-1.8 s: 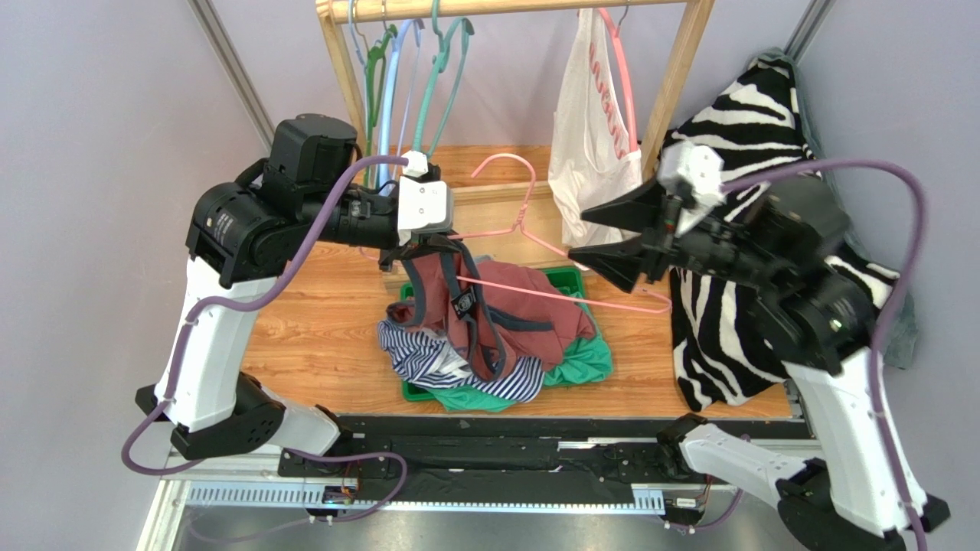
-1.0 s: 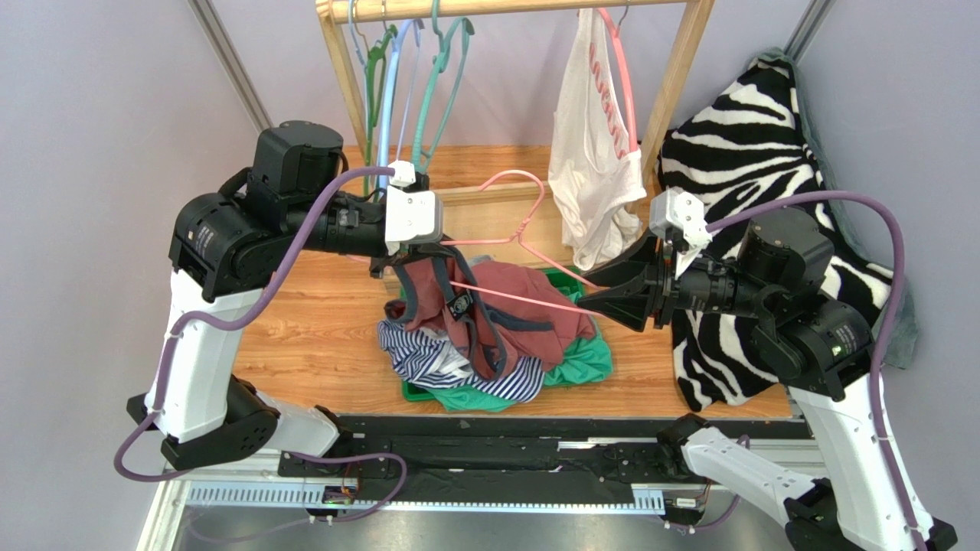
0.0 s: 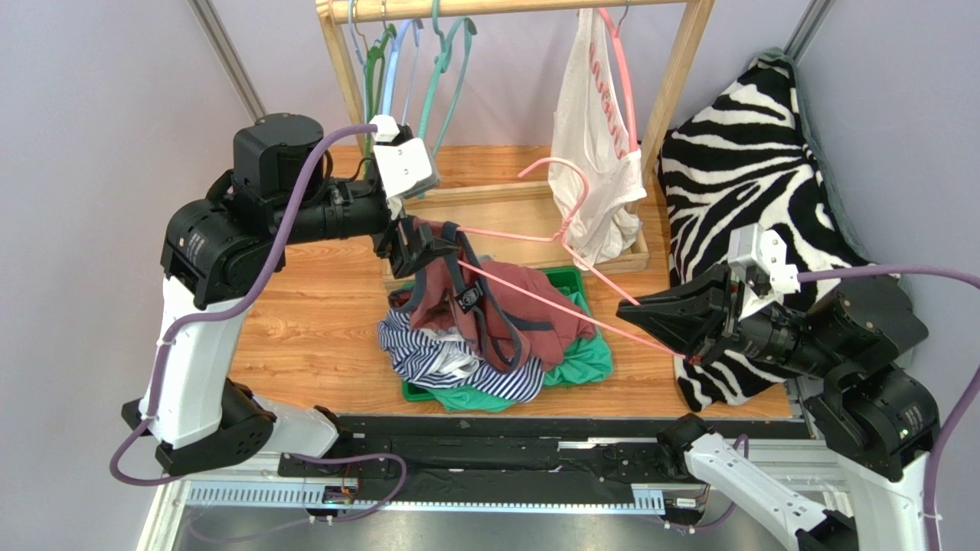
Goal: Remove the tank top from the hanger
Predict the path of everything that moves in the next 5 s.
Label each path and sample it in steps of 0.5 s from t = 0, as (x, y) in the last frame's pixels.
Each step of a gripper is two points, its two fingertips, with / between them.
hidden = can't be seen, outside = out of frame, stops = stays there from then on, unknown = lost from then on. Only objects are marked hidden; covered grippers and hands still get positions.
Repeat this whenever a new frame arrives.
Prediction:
maroon tank top: (496, 303) (489, 297) (493, 292) (494, 287) (490, 268) (495, 280) (506, 310) (513, 329) (511, 328) (505, 323) (505, 322)
thin pink wire hanger: (554, 263) (573, 256) (607, 259) (621, 264) (666, 264) (637, 209) (608, 151) (580, 108) (559, 89) (537, 85) (505, 94)
robot's left gripper: (438, 184)/(459, 245) (414, 203)/(441, 260) (435, 219)/(461, 267) (468, 244)/(469, 244) (436, 190)/(436, 191) (473, 221)/(473, 221) (494, 291)/(494, 291) (490, 303)/(497, 320) (480, 282)/(497, 322) (457, 212)/(480, 267) (396, 190)/(430, 250)
robot's right gripper: (617, 307)/(617, 307) (634, 306)/(634, 306) (674, 315)/(674, 315) (685, 320)/(685, 320) (733, 337)/(733, 337) (666, 257)/(666, 257) (625, 189)/(625, 189) (596, 139)/(596, 139) (570, 118)/(570, 118) (552, 125)/(552, 125) (517, 137)/(523, 136)

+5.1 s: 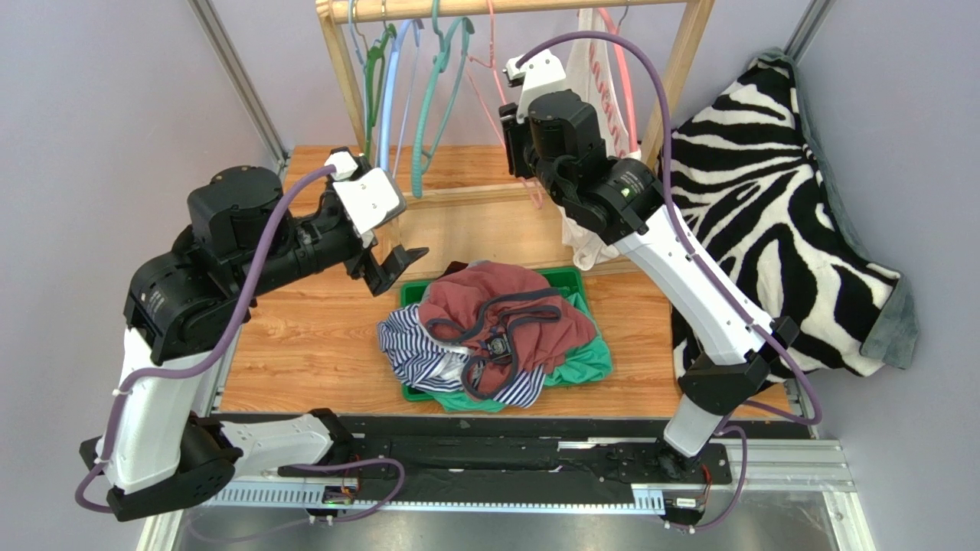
thick pink hanger with wavy bar: (616, 80) (616, 80) (616, 80) (619, 80) (625, 81) (622, 81) (613, 79) (601, 77) (592, 78) (586, 75) (586, 72)
robot's right gripper: (512, 139)/(528, 136) (549, 119)/(594, 113) (607, 123)/(652, 122) (615, 145)/(622, 145) (624, 126)/(630, 125) (632, 123)/(638, 122) (603, 120)/(634, 119) (607, 120)/(611, 119) (604, 108)/(608, 107) (588, 105)/(608, 104) (587, 145)/(623, 142)

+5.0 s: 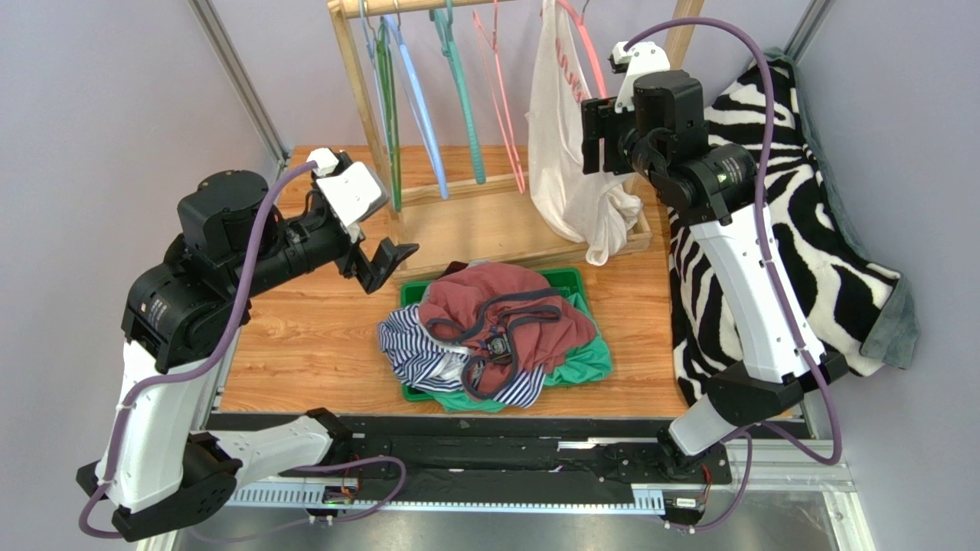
thick pink hanger with wavy bar: (586, 72) (582, 71) (581, 72) (573, 68) (571, 67) (568, 66) (573, 66) (564, 63) (580, 66) (574, 63) (595, 109)
robot's left gripper: (380, 189)/(418, 244) (375, 190)/(414, 244) (375, 189)/(414, 243) (373, 189)/(413, 243) (371, 190)/(410, 245) (369, 191)/(409, 246) (365, 194)/(405, 248) (363, 196)/(404, 250) (362, 196)/(403, 250) stops
robot's right gripper: (586, 146)/(626, 142) (588, 151)/(594, 151) (591, 136)/(597, 136) (567, 143)/(596, 140) (570, 112)/(600, 109) (574, 147)/(580, 146) (575, 137)/(581, 136) (568, 131)/(574, 130) (581, 133)/(586, 133) (575, 126)/(580, 125) (603, 187)/(608, 186)

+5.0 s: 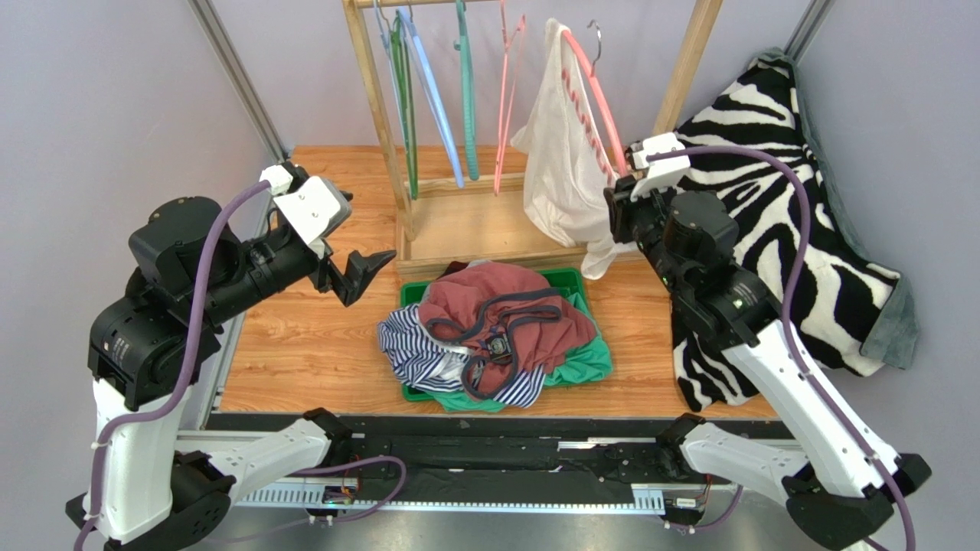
white tank top: (568, 158) (609, 145) (602, 136) (615, 160) (628, 180) (533, 166) (500, 211) (487, 274) (487, 300) (479, 310) (469, 307)
thick pink hanger with wavy bar: (596, 110) (676, 69) (706, 32) (756, 22) (766, 22) (610, 24) (531, 108) (480, 210) (469, 265) (458, 290) (442, 284)
robot's left gripper: (354, 196)/(397, 249) (362, 208)/(402, 261) (364, 210)/(403, 262) (363, 210)/(402, 262) (357, 211)/(397, 264) (354, 215)/(394, 267) (342, 222)/(384, 273) (325, 189)/(370, 250) (382, 237)/(398, 305) (421, 263)/(421, 286) (409, 279)/(410, 282)
robot's right gripper: (604, 192)/(610, 191) (672, 172)/(678, 170) (701, 107)/(706, 102) (805, 93)/(810, 84) (736, 90)/(741, 83) (643, 64)/(648, 59) (572, 200)/(575, 195) (562, 280)/(563, 275) (550, 319)/(551, 313) (532, 314)/(532, 308) (538, 293)/(554, 252)

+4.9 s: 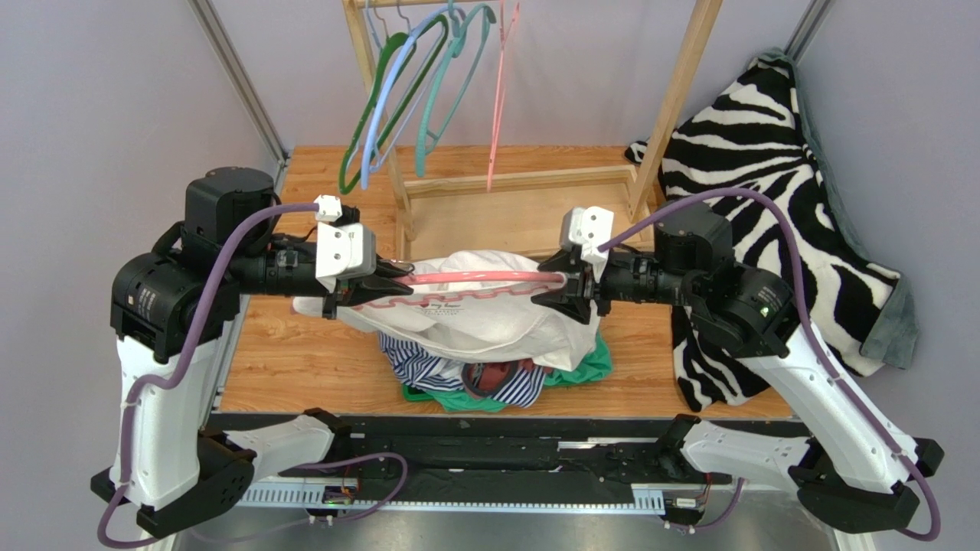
thick pink hanger with wavy bar: (444, 288) (433, 265) (433, 271) (437, 268) (452, 250) (478, 264) (494, 285) (508, 287) (521, 269) (526, 259) (533, 256)
robot's left gripper: (413, 284)/(413, 286) (407, 257)/(408, 261) (405, 265)/(406, 269) (402, 267)/(403, 272) (408, 250)/(408, 255) (474, 255)/(474, 259) (484, 272)/(484, 276) (469, 221)/(474, 282) (345, 205)/(385, 263) (394, 232)/(419, 268) (414, 241)/(414, 241)
robot's right gripper: (532, 301)/(539, 272) (572, 297)/(604, 254) (572, 266)/(572, 266) (608, 240)/(608, 240) (563, 291)/(590, 267) (620, 307)/(656, 248) (555, 309)/(569, 266) (570, 303)/(571, 299) (587, 289)/(589, 285) (587, 276)/(589, 272) (591, 278)/(593, 275)

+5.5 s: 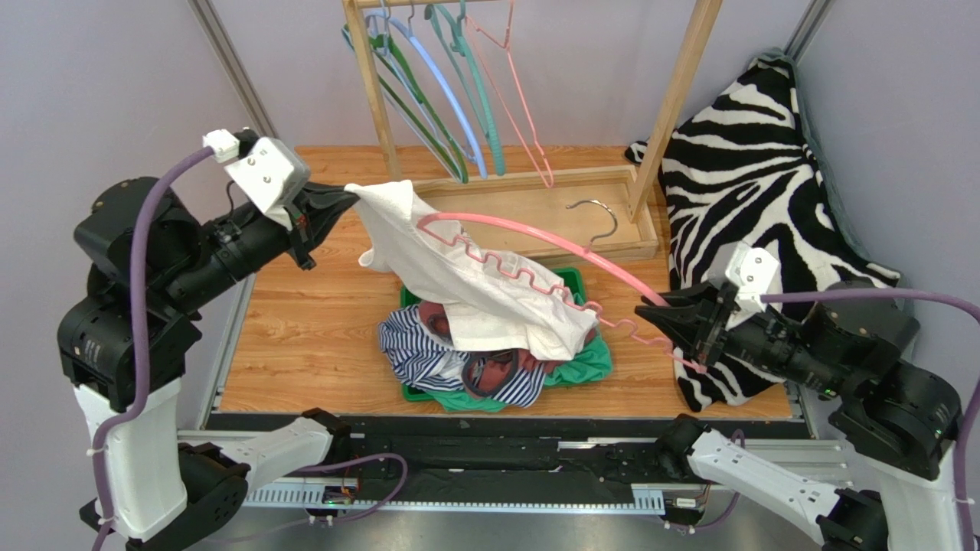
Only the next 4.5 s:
white tank top: (475, 280) (483, 295) (490, 309) (492, 317) stops
thick pink hanger with wavy bar: (567, 274) (617, 239) (654, 202) (631, 148) (611, 105) (606, 77) (601, 65) (594, 66) (594, 77) (599, 80)
robot's left gripper: (361, 188)/(361, 188) (401, 146)/(401, 146) (469, 273)/(469, 273) (469, 306)/(469, 306) (465, 315)/(470, 327) (452, 277)/(469, 320) (440, 257)/(454, 311) (412, 229)/(437, 281) (350, 195)/(395, 239) (318, 207)/(369, 230)
robot's right gripper: (634, 305)/(636, 301) (724, 288)/(728, 286) (663, 226)/(667, 225) (650, 164)/(654, 163) (626, 121)/(630, 121) (628, 101)/(632, 101) (616, 90)/(619, 89) (593, 104)/(609, 104) (605, 147)/(657, 148) (639, 249)/(689, 251)

